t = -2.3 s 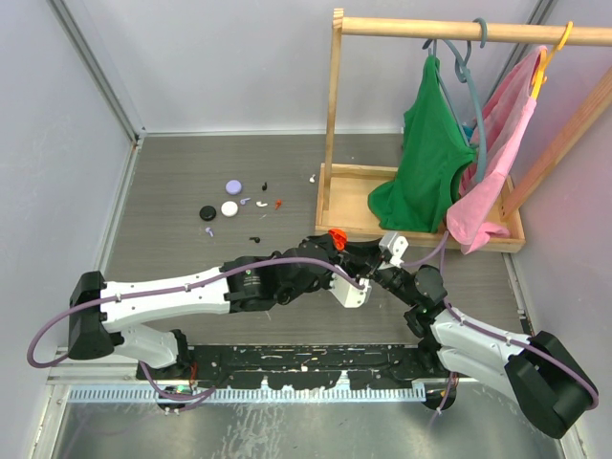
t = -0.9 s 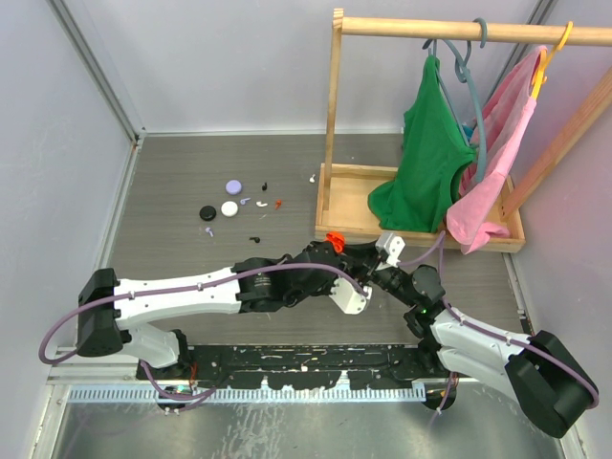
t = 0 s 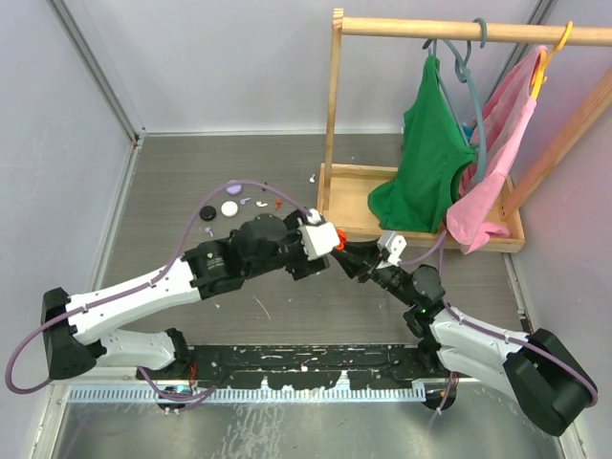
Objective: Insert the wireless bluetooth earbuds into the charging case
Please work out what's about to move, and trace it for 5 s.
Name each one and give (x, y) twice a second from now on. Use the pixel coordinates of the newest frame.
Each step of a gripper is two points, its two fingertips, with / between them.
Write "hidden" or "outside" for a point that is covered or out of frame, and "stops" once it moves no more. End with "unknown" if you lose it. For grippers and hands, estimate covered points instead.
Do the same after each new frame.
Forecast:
robot's left gripper: (311, 226)/(323, 256) (312, 225)/(324, 245) (326, 234)/(329, 256) (329, 241)/(330, 261) (325, 249)/(326, 268) (327, 251)/(329, 271) (340, 254)/(342, 274) (325, 242)/(329, 266) (326, 242)/(331, 264) (328, 247)/(331, 267) (332, 250)/(334, 269)

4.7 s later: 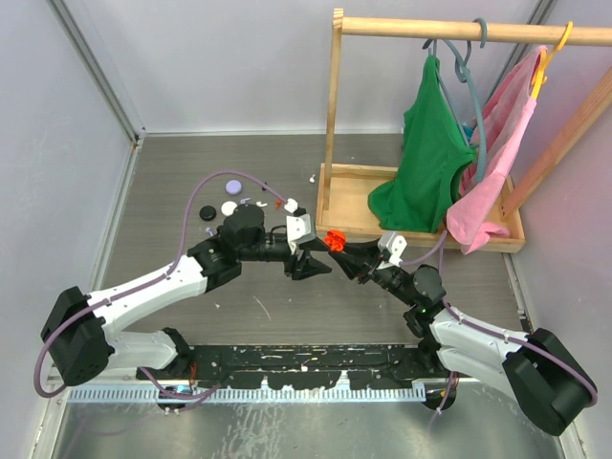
orange earbud: (278, 203) (278, 203) (278, 203) hidden (278, 203) (278, 203) (277, 204) (276, 223) (275, 245) (275, 264) (275, 265)
robot's left gripper: (330, 250)/(332, 269) (334, 247)/(336, 266) (330, 236)/(337, 256) (283, 204)/(298, 212) (272, 192)/(285, 195) (274, 196)/(284, 199) (276, 202)/(284, 205) (279, 207)/(283, 209) (276, 243)/(280, 245) (273, 262)/(280, 266) (273, 262)/(280, 265)

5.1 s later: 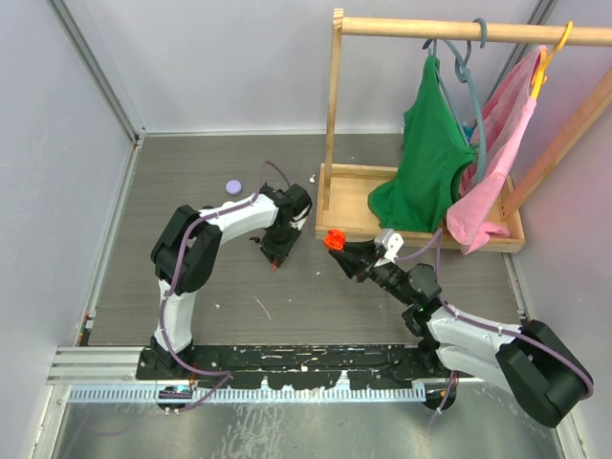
orange charging case: (334, 240) (333, 241) (333, 240) (332, 240) (332, 240) (333, 239) (333, 239) (334, 239) (333, 240) (331, 240) (320, 242)
robot's left gripper: (273, 262)/(279, 265) (274, 258)/(278, 260) (285, 236)/(289, 238) (297, 222)/(301, 224) (315, 227)/(320, 229) (324, 233)/(329, 235) (328, 234)/(333, 236) (327, 233)/(332, 235) (326, 234)/(332, 238) (311, 227)/(330, 240) (293, 220)/(309, 230)
robot's right gripper: (330, 249)/(336, 242) (328, 252)/(334, 245) (328, 251)/(334, 244) (328, 250)/(333, 243) (328, 249)/(333, 242) (328, 249)/(333, 242) (328, 249)/(333, 242) (328, 249)/(333, 242) (328, 249)/(333, 242) (327, 250)/(332, 243) (317, 252)/(321, 244)

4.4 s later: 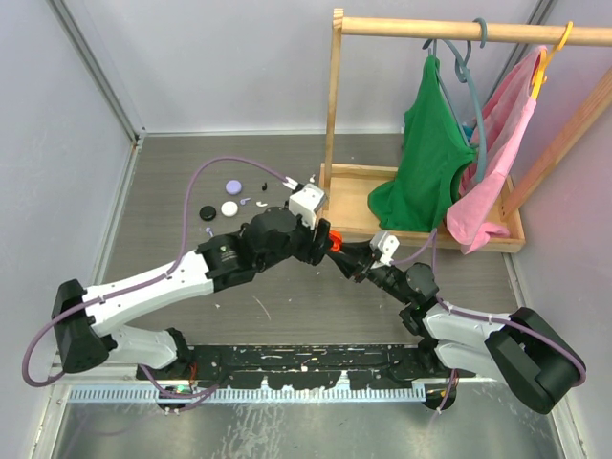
orange charging case: (333, 240) (321, 242) (310, 244) (309, 246) (313, 252) (335, 262) (344, 274) (350, 276) stops
robot's left gripper: (314, 229)/(332, 240) (294, 220)/(311, 230) (304, 231)/(315, 238) (309, 235)/(316, 240) (297, 231)/(307, 237) (244, 237)/(266, 237) (216, 244)/(241, 241) (209, 237)/(235, 232) (200, 215)/(223, 209) (219, 203)/(236, 199) (224, 210)/(239, 207)
robot's right gripper: (327, 250)/(333, 242) (318, 252)/(322, 244) (308, 253)/(311, 244) (307, 254)/(310, 245) (311, 258)/(315, 251) (334, 271)/(341, 268) (343, 279)/(350, 279) (351, 281)/(371, 283) (352, 265)/(378, 261) (348, 263)/(376, 255) (346, 262)/(374, 254)

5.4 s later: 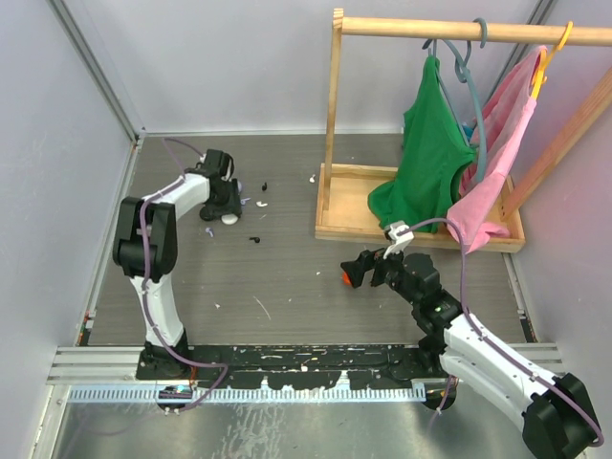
white charging case: (229, 217) hidden hidden hidden hidden hidden (308, 245) (311, 252) stops
robot's left gripper: (224, 218)/(239, 215) (248, 223)/(264, 226) (274, 226)/(288, 238) (295, 234)/(304, 251) (302, 237)/(309, 255) (302, 236)/(310, 256) (291, 232)/(302, 260) (295, 237)/(302, 261) (306, 245)/(308, 261) (310, 252)/(311, 261) (312, 250)/(313, 260)
robot's right gripper: (343, 264)/(369, 254) (332, 260)/(356, 248) (320, 249)/(340, 239) (310, 243)/(323, 234) (302, 251)/(311, 243) (300, 251)/(303, 249) (306, 250)/(308, 243) (310, 261)/(312, 253) stops

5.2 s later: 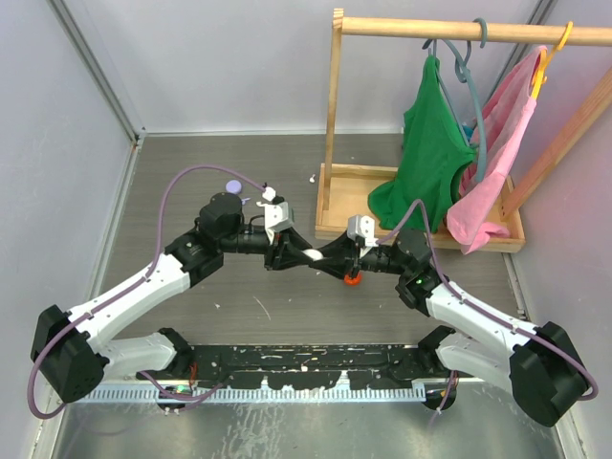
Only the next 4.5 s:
white charging case: (313, 255) (311, 256) (311, 257) (311, 258) (312, 259) (312, 259) (309, 261) (314, 251) (325, 239) (330, 237)
robot's left gripper: (312, 250)/(313, 261) (312, 254)/(312, 261) (309, 254)/(310, 261) (310, 253)/(310, 260) (307, 244)/(309, 259) (303, 234)/(309, 257) (297, 223)/(308, 243) (283, 208)/(301, 221) (287, 185)/(304, 188) (300, 170)/(316, 172)
robot's right gripper: (310, 262)/(311, 253) (310, 264)/(311, 254) (310, 266)/(313, 247) (310, 265)/(310, 255) (309, 267)/(310, 257) (310, 269)/(310, 259) (310, 275)/(309, 265) (312, 260)/(314, 251) (324, 251)/(329, 243) (328, 248)/(334, 241)

